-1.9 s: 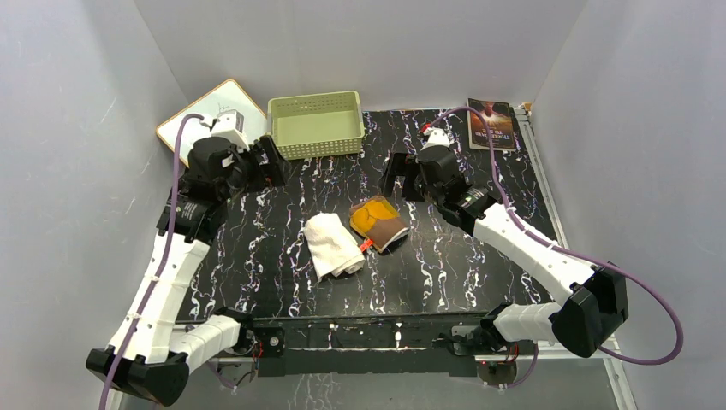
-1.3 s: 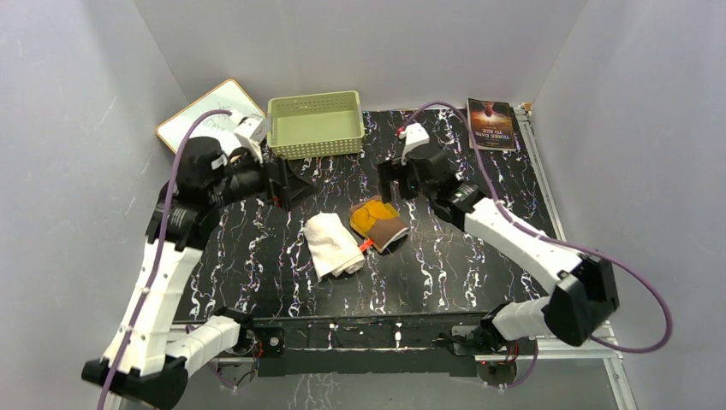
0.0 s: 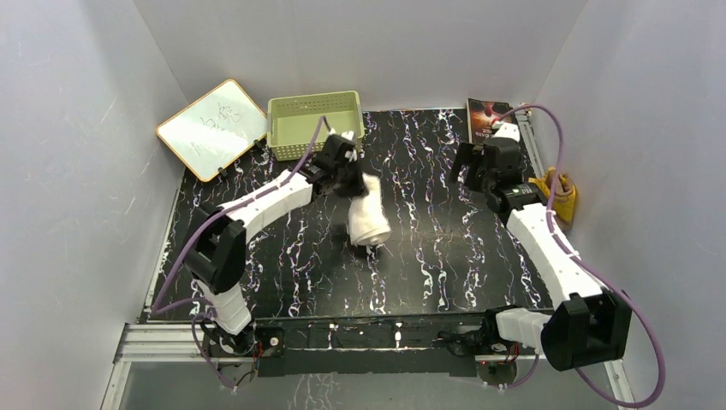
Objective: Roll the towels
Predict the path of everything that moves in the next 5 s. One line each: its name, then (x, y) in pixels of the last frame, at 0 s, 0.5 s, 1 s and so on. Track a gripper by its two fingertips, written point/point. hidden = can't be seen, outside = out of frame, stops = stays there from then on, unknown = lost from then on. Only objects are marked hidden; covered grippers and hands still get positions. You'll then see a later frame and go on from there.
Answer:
white towel: (366, 212) (331, 223) (342, 212) (349, 178) (360, 145) (356, 185) (349, 208) (348, 210) (348, 210) (348, 210) (338, 193)
robot's left gripper: (363, 193)/(366, 192) (332, 202)/(335, 202) (350, 191)/(350, 192) (273, 165)/(303, 156) (259, 187)/(291, 178) (255, 187)/(289, 180) (261, 199)/(293, 191) (304, 207)/(327, 203) (337, 197)/(360, 204) (344, 197)/(365, 204) (333, 186)/(335, 186)
robot's right gripper: (452, 170)/(488, 178) (379, 196)/(406, 192) (340, 227)/(344, 221) (353, 162)/(355, 161) (363, 141)/(366, 140) (358, 150)/(382, 138) (383, 168)/(416, 158) (366, 189)/(391, 180) (404, 184)/(429, 187) (398, 195)/(420, 198) (397, 197)/(419, 200)

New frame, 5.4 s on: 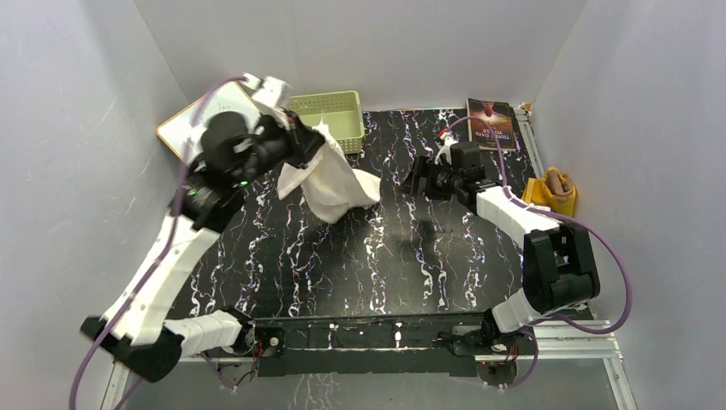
white towel: (328, 178) (327, 195) (325, 207) (310, 207) (306, 209) (306, 194) (314, 140) (307, 212) (330, 248) (346, 240) (346, 240)
robot's left gripper: (325, 132)/(327, 132) (307, 109)/(309, 110) (274, 126)/(277, 126) (253, 137)/(255, 137) (244, 139)/(247, 139) (233, 141)/(236, 141) (217, 80)/(220, 80) (179, 177)/(182, 177) (242, 200)/(245, 199) (238, 194)/(269, 187) (236, 216)/(260, 210)
robot's right gripper: (399, 189)/(421, 192) (399, 184)/(422, 186) (358, 231)/(380, 215) (360, 278)/(374, 253) (369, 283)/(379, 265) (375, 260)/(376, 259) (395, 105)/(397, 103) (438, 149)/(440, 147) (416, 167)/(418, 167) (426, 162)/(443, 166) (415, 170)/(436, 173)

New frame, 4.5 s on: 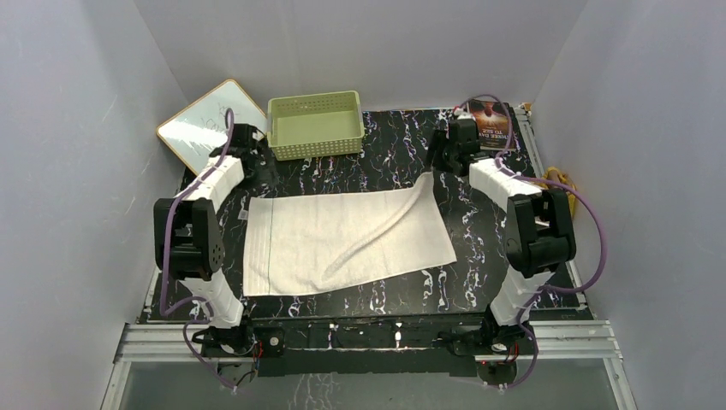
robot's left gripper: (237, 193)/(268, 186) (236, 217)/(260, 211) (245, 201)/(259, 198) (243, 197)/(244, 197) (237, 197)/(238, 197) (232, 199)/(245, 194) (236, 199)/(248, 194) (242, 197)/(254, 192) (245, 196)/(259, 192) (239, 186)/(256, 180) (241, 190)/(258, 183)
robot's right gripper: (425, 161)/(443, 165) (415, 170)/(436, 173) (410, 178)/(431, 180) (424, 172)/(445, 176) (417, 172)/(435, 172) (419, 173)/(436, 169) (423, 176)/(436, 168) (422, 170)/(435, 161) (419, 174)/(435, 162) (425, 152)/(434, 151) (432, 153)/(460, 144)

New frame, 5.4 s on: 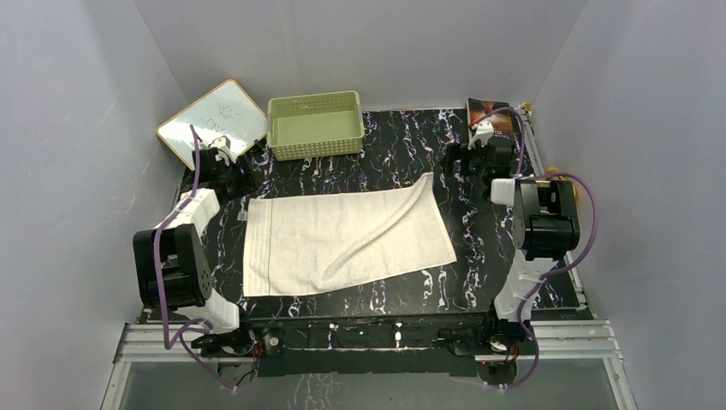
white towel: (346, 240) (346, 240) (346, 240) (346, 240) (346, 240) (346, 240) (346, 240) (346, 240) (341, 235) (332, 227) (332, 227)
robot's left gripper: (243, 190)/(260, 183) (245, 191)/(262, 185) (250, 191)/(268, 186) (260, 181)/(263, 180) (249, 174)/(275, 167) (252, 179)/(278, 172) (241, 198)/(269, 187) (236, 211)/(260, 204) (244, 202)/(245, 202) (224, 186)/(238, 183) (220, 188)/(249, 179)
robot's right gripper: (440, 161)/(468, 156) (437, 146)/(464, 139) (430, 145)/(460, 134) (375, 153)/(402, 126) (410, 128)/(440, 111) (393, 144)/(421, 126) (413, 132)/(444, 115) (409, 140)/(438, 123) (409, 146)/(439, 130) (408, 149)/(437, 134) (325, 163)/(347, 128)

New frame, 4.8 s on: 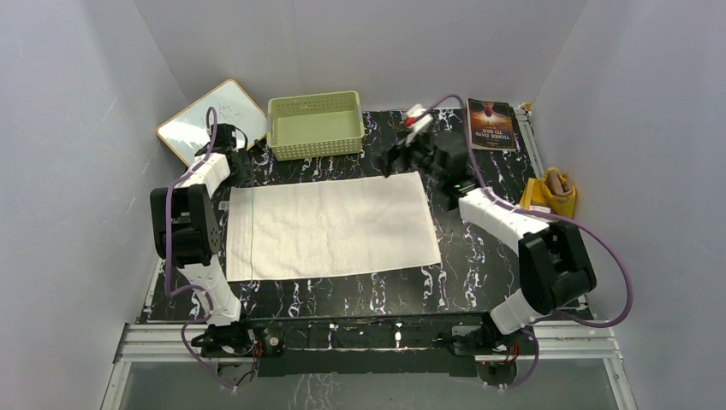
robot's left gripper: (225, 188)/(245, 183) (218, 181)/(249, 171) (223, 188)/(254, 178) (226, 188)/(257, 177) (225, 186)/(256, 176) (225, 189)/(256, 178) (226, 189)/(257, 178) (228, 189)/(259, 179) (225, 182)/(257, 172) stops
robot's right gripper: (370, 154)/(396, 133) (361, 120)/(394, 79) (375, 124)/(404, 101) (394, 62)/(437, 24) (413, 68)/(455, 38) (428, 58)/(472, 32) (429, 60)/(472, 34) (428, 71)/(469, 47) (438, 34)/(490, 1) (444, 13)/outside (416, 24)/(458, 6)

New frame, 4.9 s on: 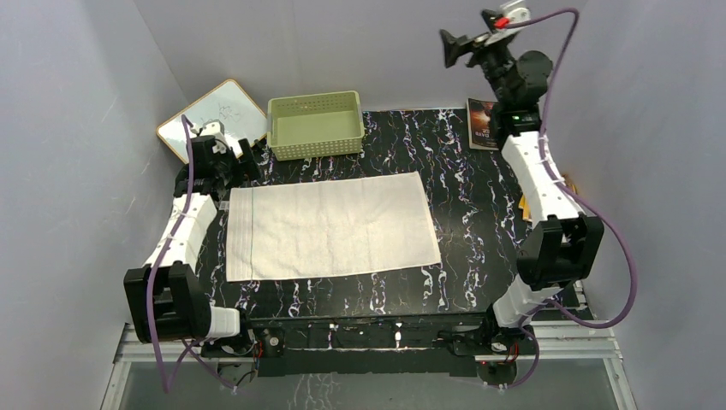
white towel: (332, 227) (332, 227) (332, 227) (332, 227) (332, 227) (332, 227) (332, 227) (335, 225) (344, 221) (351, 219) (351, 219)
robot's left gripper: (226, 177)/(258, 167) (226, 173)/(257, 163) (228, 183)/(259, 172) (232, 180)/(262, 169) (232, 180)/(262, 169) (227, 188)/(258, 176) (229, 194)/(259, 182) (227, 196)/(257, 184) (227, 194)/(257, 183) (226, 191)/(256, 182) (225, 187)/(255, 181)
robot's right gripper: (439, 29)/(481, 11) outside/(515, 1) (415, 104)/(436, 103) (397, 112)/(410, 102) (452, 115)/(490, 124) (423, 183)/(450, 184) (414, 176)/(436, 175) (422, 177)/(443, 177) (430, 170)/(451, 173) (431, 166)/(446, 166) (436, 169)/(443, 169)

